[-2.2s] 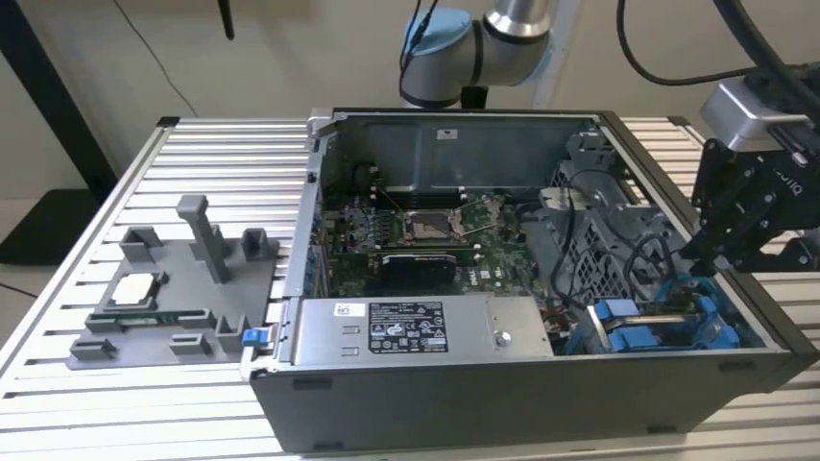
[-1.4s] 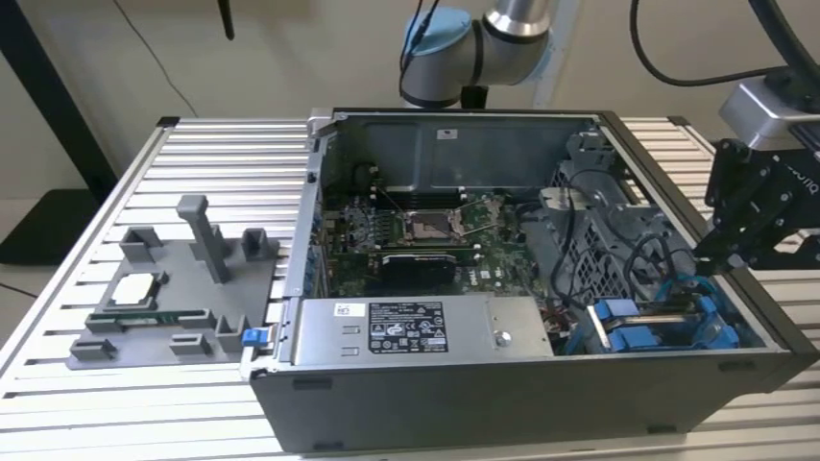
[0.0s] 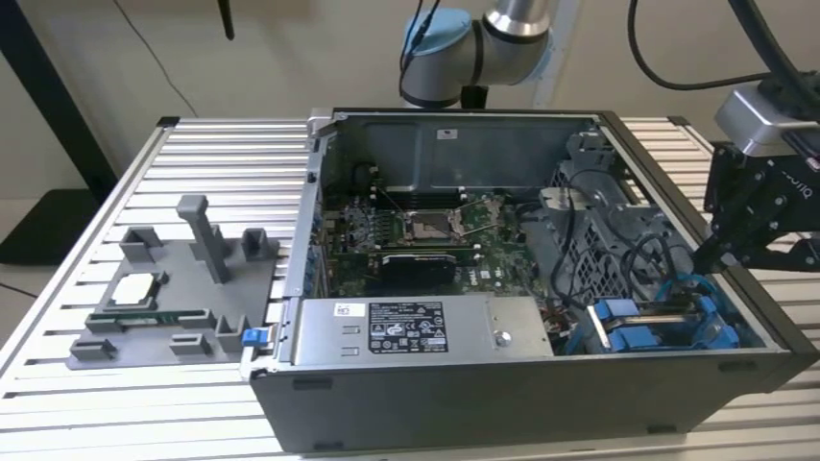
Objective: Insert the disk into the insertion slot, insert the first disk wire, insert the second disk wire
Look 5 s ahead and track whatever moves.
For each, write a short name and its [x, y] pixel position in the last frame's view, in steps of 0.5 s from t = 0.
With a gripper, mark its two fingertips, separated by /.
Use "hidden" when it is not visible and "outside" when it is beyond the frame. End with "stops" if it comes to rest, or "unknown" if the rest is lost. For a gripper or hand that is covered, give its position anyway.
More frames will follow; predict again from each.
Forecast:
gripper: [704, 263]/[704, 263] [708, 256]/[708, 256] [708, 247]/[708, 247] [700, 242]/[700, 242] [686, 242]/[686, 242] [672, 247]/[672, 247] [667, 256]/[667, 256] [666, 262]/[666, 262] [667, 266]/[667, 266] [667, 267]/[667, 267] [663, 273]/[663, 273]

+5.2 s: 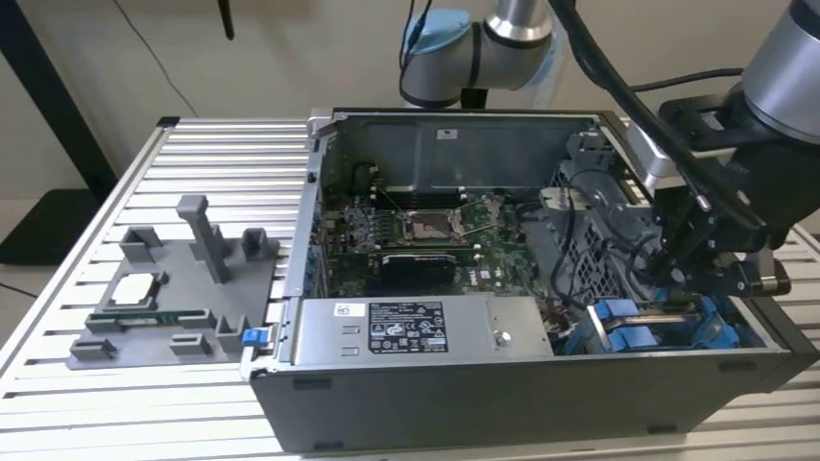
gripper: [662, 275]/[662, 275] [659, 281]/[659, 281] [663, 284]/[663, 284] [662, 288]/[662, 288] [665, 289]/[665, 289] [667, 290]/[667, 290] [667, 292]/[667, 292] [667, 293]/[667, 293] [664, 295]/[664, 295] [660, 298]/[660, 298] [645, 254]/[686, 336]

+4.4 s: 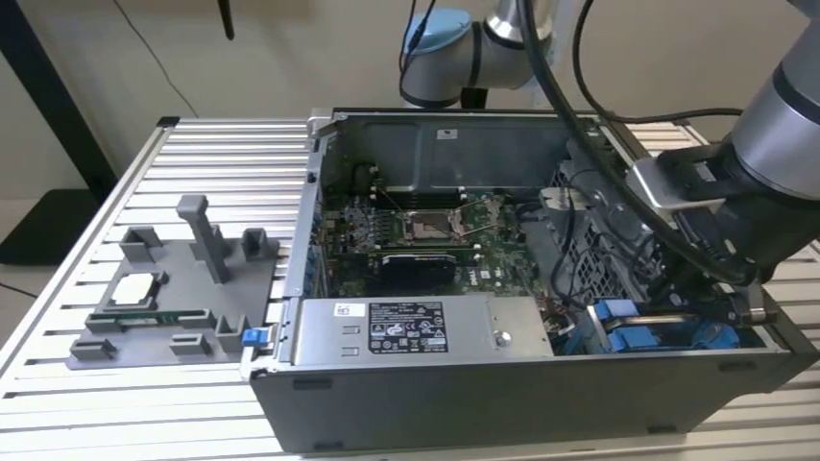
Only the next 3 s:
gripper: [661, 297]/[661, 297] [645, 254]/[686, 336] [651, 245]/[694, 328] [658, 234]/[703, 318] [659, 233]/[705, 317] [658, 236]/[705, 320] [668, 220]/[719, 305]

